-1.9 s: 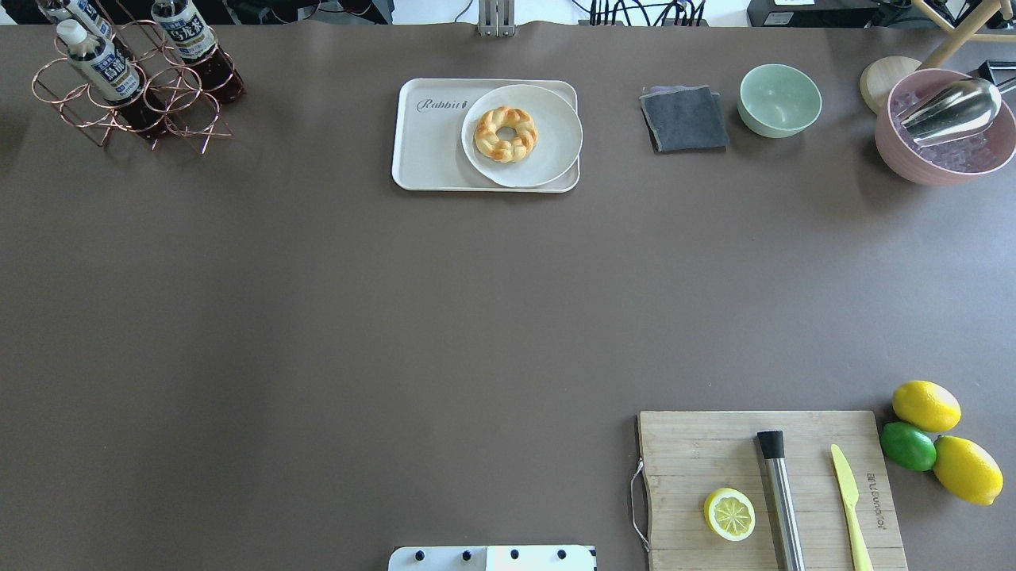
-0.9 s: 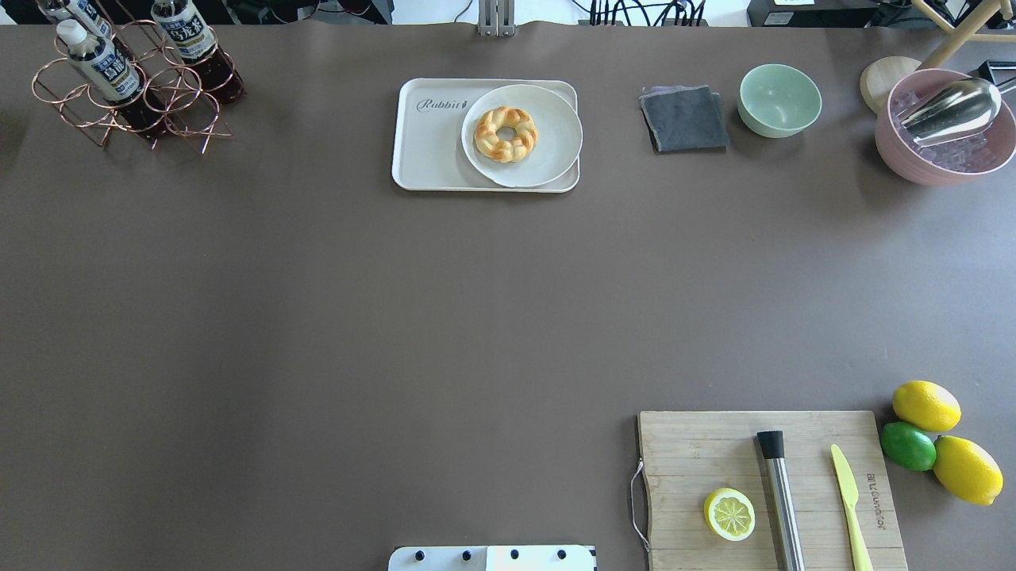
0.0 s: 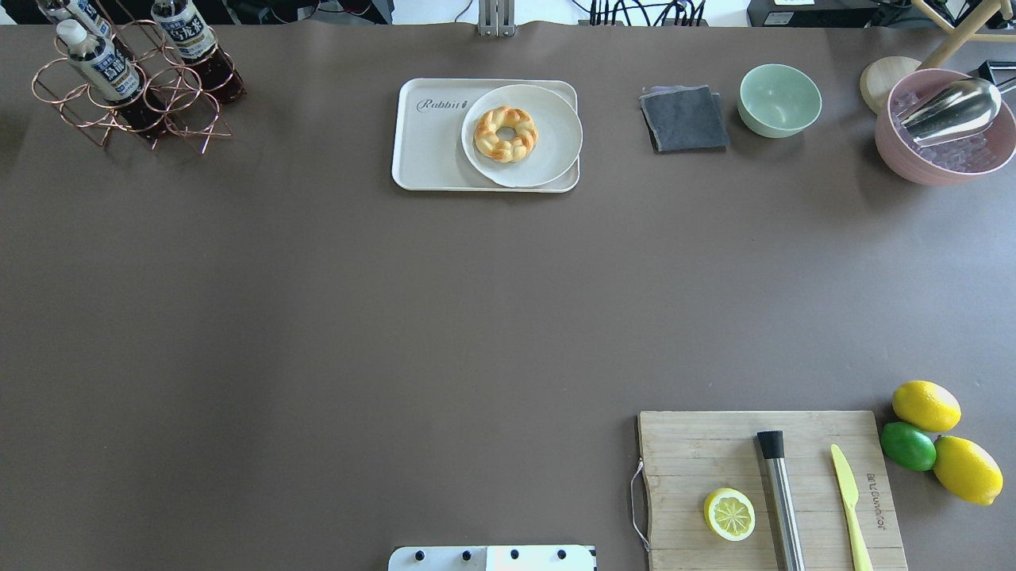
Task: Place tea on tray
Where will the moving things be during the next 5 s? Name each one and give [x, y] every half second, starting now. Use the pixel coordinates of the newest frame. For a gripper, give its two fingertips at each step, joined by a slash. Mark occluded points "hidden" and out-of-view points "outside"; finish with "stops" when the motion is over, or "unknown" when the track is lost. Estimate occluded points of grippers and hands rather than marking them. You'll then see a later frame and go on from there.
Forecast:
robot's left gripper: outside outside outside outside outside outside [10, 48]/[70, 59] [30, 31]/[89, 41] [41, 27]/[93, 36] [57, 32]/[86, 37] [61, 33]/[82, 37]

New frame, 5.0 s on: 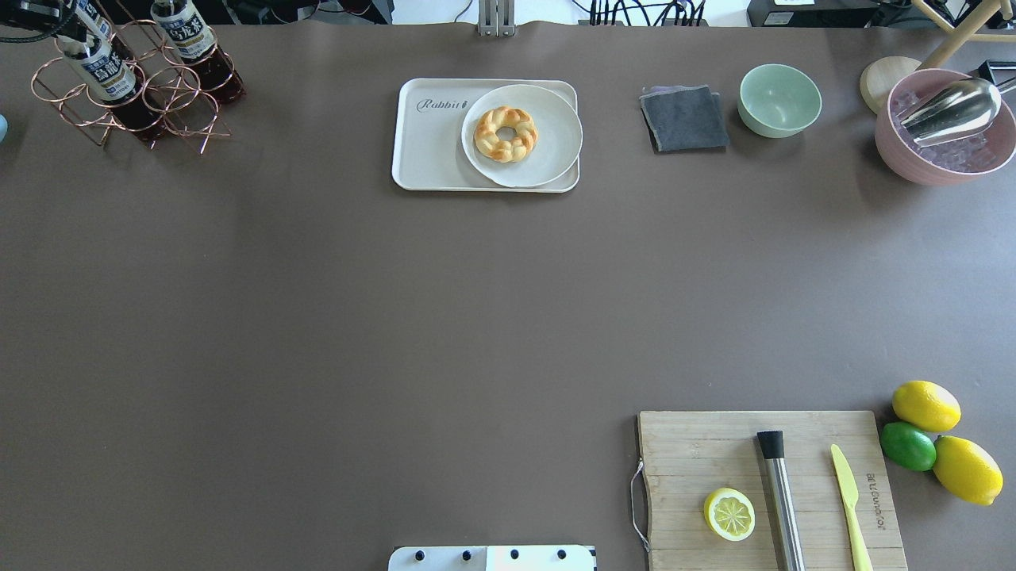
dark tea bottle with white cap: [113, 81] [92, 45] [65, 41] [63, 49] [311, 166] [436, 254] [478, 300] hidden hidden hidden hidden
robot's left gripper: [61, 33]/[82, 37] outside outside [60, 13]/[86, 14] [286, 126]/[313, 128] [418, 216]/[446, 221] [462, 263]/[488, 269] [467, 277]/[494, 283] [471, 288]/[497, 295] [459, 288]/[501, 298] [414, 259]/[474, 273]

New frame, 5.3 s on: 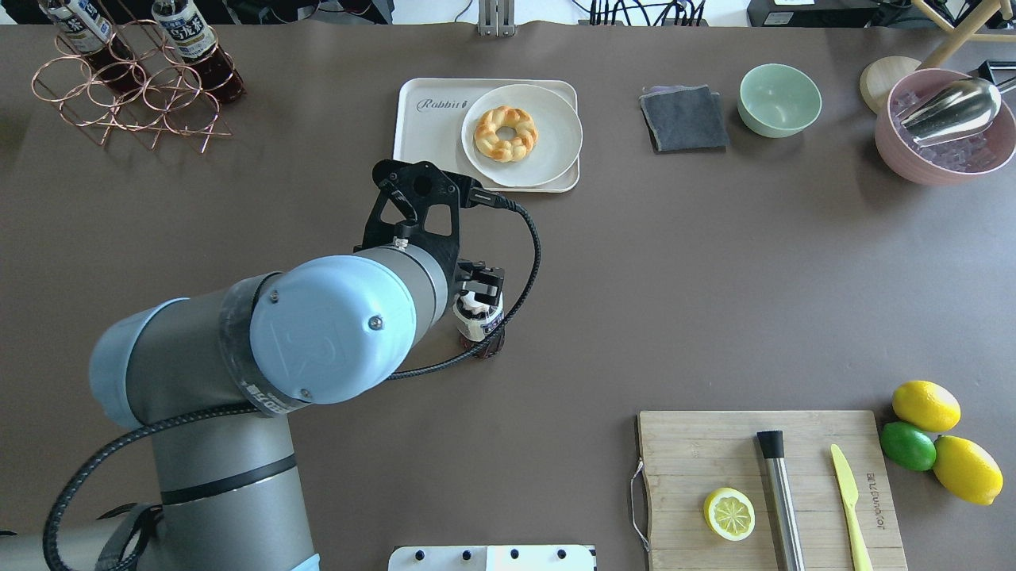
robot's left gripper: [364, 235]/[425, 252] [272, 206]/[337, 227] [212, 176]/[284, 202] [184, 164]/[259, 190] [98, 157]/[169, 187] [58, 163]/[126, 192] [59, 162]/[126, 191] [56, 162]/[124, 191] [39, 157]/[107, 184] [36, 152]/[103, 179] [35, 149]/[103, 176]
robot's right gripper: outside [850, 236]/[909, 239] [658, 266]/[723, 272] [514, 317]/[588, 321] [445, 303]/[515, 305] [439, 287]/[498, 289] [456, 283]/[483, 284] [440, 212]/[468, 214] [400, 84]/[425, 87] [407, 49]/[430, 52] [406, 51]/[437, 55]

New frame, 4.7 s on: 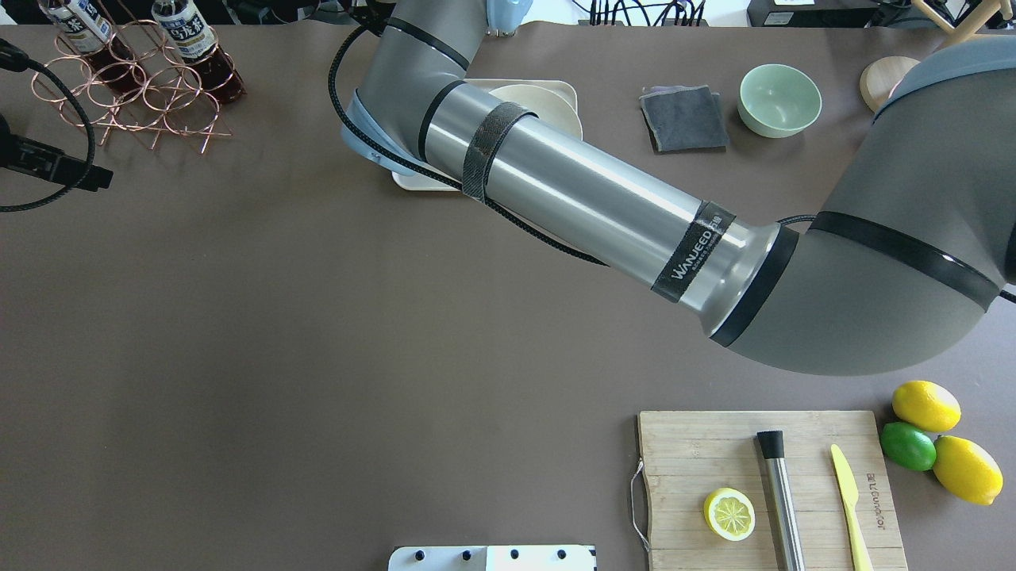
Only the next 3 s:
robot's left gripper: [37, 150]/[104, 177] [34, 149]/[101, 176] outside/[46, 164] outside outside outside outside
robot's right gripper: [414, 52]/[436, 56] [391, 43]/[437, 50] [426, 15]/[496, 24] [644, 79]/[713, 78] [924, 126]/[988, 112] outside outside

